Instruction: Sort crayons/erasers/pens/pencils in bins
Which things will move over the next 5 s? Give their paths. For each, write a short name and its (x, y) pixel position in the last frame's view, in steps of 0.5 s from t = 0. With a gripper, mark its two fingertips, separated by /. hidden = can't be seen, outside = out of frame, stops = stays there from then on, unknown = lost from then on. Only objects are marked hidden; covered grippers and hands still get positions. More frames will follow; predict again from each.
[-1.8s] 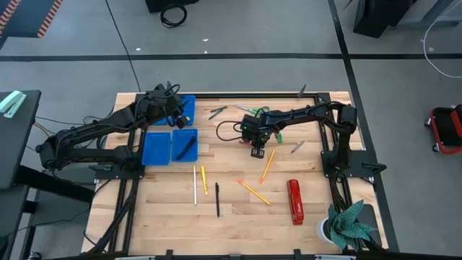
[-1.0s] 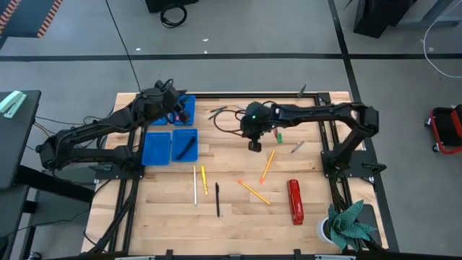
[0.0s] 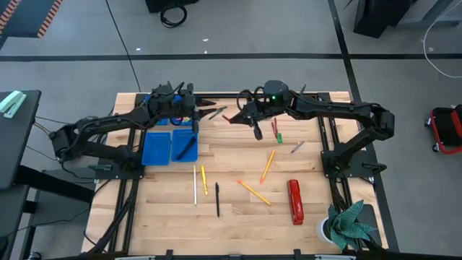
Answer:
red crayon: (228, 120) (226, 122) (225, 130) (224, 129) (224, 129) (224, 129) (224, 129) (224, 126) (217, 117) (208, 109) hidden
robot's left gripper: (216, 104)/(217, 109) (219, 118)/(219, 124) (220, 124)/(219, 132) (223, 122)/(221, 132) (224, 122)/(223, 132) (225, 125)/(223, 134) (224, 127)/(224, 130) (224, 124)/(224, 127) (221, 116)/(221, 118) (197, 101)/(198, 103) (170, 89)/(172, 91)
robot's right gripper: (230, 122)/(230, 121) (227, 126)/(227, 125) (227, 132)/(226, 130) (226, 131)/(226, 129) (226, 131)/(226, 129) (226, 131)/(226, 129) (226, 131)/(226, 129) (226, 130)/(226, 129) (230, 127)/(230, 124) (239, 139)/(239, 136) (241, 134)/(241, 131)

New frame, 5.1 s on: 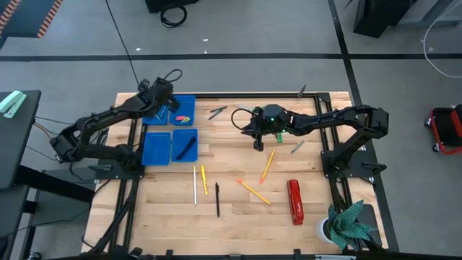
red crayon: (274, 130) (274, 130) (274, 130) (274, 130) (274, 130) (274, 130) hidden hidden hidden hidden (256, 147)
robot's left gripper: (165, 90)/(166, 91) (160, 96)/(161, 97) (160, 103)/(161, 104) (157, 102)/(162, 105) (162, 92)/(170, 97) (178, 87)/(184, 93) (176, 91)/(182, 98) stops
robot's right gripper: (241, 133)/(241, 130) (238, 133)/(238, 130) (237, 132)/(237, 129) (237, 132)/(237, 129) (244, 125)/(245, 122) (260, 121)/(264, 118) (268, 126)/(272, 123) (273, 127)/(276, 125) (272, 129)/(275, 127) (267, 130)/(267, 130) (255, 133)/(255, 132)

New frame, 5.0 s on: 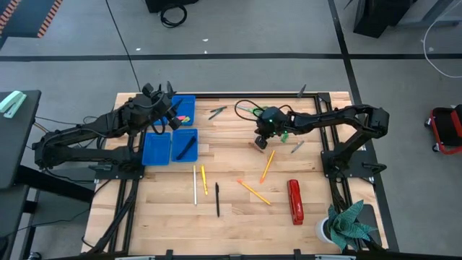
red crayon: (256, 147) hidden hidden hidden hidden hidden hidden hidden hidden hidden (240, 129)
robot's right gripper: (255, 133)/(255, 132) (248, 157)/(249, 153) (248, 166)/(250, 162) (250, 166)/(250, 162) (248, 164)/(249, 163) (244, 153)/(244, 153) (238, 167)/(238, 162) (239, 165)/(240, 161) (242, 162)/(242, 161) (242, 158)/(242, 156) (243, 139)/(243, 137)

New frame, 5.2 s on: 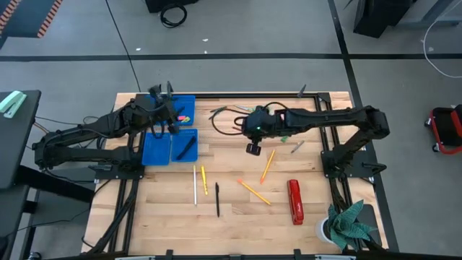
red crayon: (240, 129) (235, 123) (229, 120) (228, 120) (228, 120) (228, 118) (223, 112) (209, 104) (193, 103) (175, 108) (164, 112)
robot's left gripper: (182, 98)/(186, 106) (196, 104)/(197, 114) (211, 105)/(210, 114) (229, 115)/(226, 126) (232, 120)/(229, 131) (232, 117)/(232, 121) (229, 106)/(229, 109) (216, 97)/(216, 99) (192, 92)/(192, 93) (167, 95)/(168, 96) (164, 102)/(166, 103)
robot's right gripper: (244, 133)/(245, 131) (240, 125)/(241, 124) (232, 122)/(232, 120) (230, 121)/(231, 119) (232, 122)/(232, 120) (232, 122)/(232, 120) (232, 120)/(233, 117) (241, 128)/(243, 120) (253, 143)/(255, 136) (247, 136)/(249, 130) (239, 133)/(242, 126)

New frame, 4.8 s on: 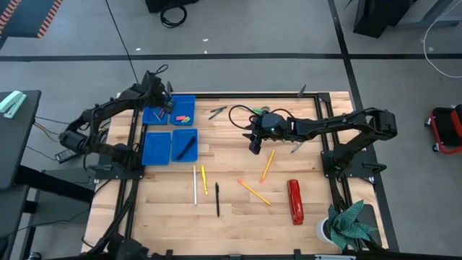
robot's left gripper: (162, 100)/(164, 101) (163, 102)/(165, 103) (171, 95)/(173, 97) (179, 97)/(180, 100) (176, 105)/(177, 107) stops
robot's right gripper: (243, 134)/(245, 128) (238, 133)/(240, 126) (260, 119)/(264, 114) (244, 120)/(248, 114) (223, 117)/(224, 110) (234, 122)/(235, 117) (255, 145)/(256, 140) (257, 169)/(255, 162) (266, 178)/(263, 173) (263, 182)/(260, 178) (264, 179)/(262, 176)

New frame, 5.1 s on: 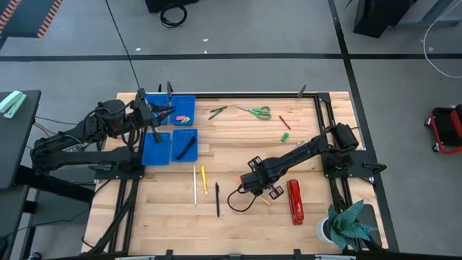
yellow pencil with orange cap: hidden hidden (237, 155) (226, 138) (212, 130) (210, 126) (210, 124) (210, 123) (210, 123) (200, 105) (184, 105)
robot's left gripper: (175, 107)/(176, 109) (175, 106)/(175, 107) (183, 116)/(183, 117) (186, 126)/(186, 130) (195, 126)/(195, 132) (207, 121)/(207, 133) (211, 116)/(212, 126) (211, 117)/(211, 123) (211, 120)/(211, 121) (204, 114)/(204, 115) (175, 103)/(176, 104)
robot's right gripper: (263, 179)/(262, 177) (253, 173)/(253, 173) (235, 161)/(234, 160) (225, 142)/(224, 141) (211, 129)/(211, 127) (210, 122)/(210, 121) (210, 123)/(210, 121) (210, 123)/(210, 121) (210, 123)/(210, 121) (211, 127)/(211, 120) (224, 149)/(222, 141)

